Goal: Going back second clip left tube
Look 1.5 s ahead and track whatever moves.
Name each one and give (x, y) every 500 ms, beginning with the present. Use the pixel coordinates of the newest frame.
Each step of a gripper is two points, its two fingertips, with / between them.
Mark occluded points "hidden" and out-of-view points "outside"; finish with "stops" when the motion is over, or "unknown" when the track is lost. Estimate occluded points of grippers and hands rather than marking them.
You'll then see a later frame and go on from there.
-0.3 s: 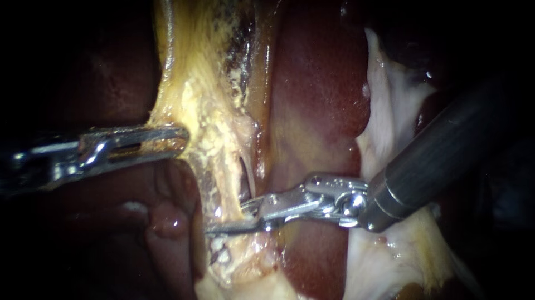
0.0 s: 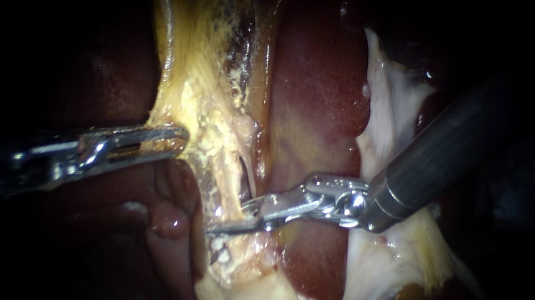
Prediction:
right gripper: (210, 222)/(207, 231) (236, 203)/(239, 243) (292, 157)/(300, 209) (318, 133)/(327, 192)

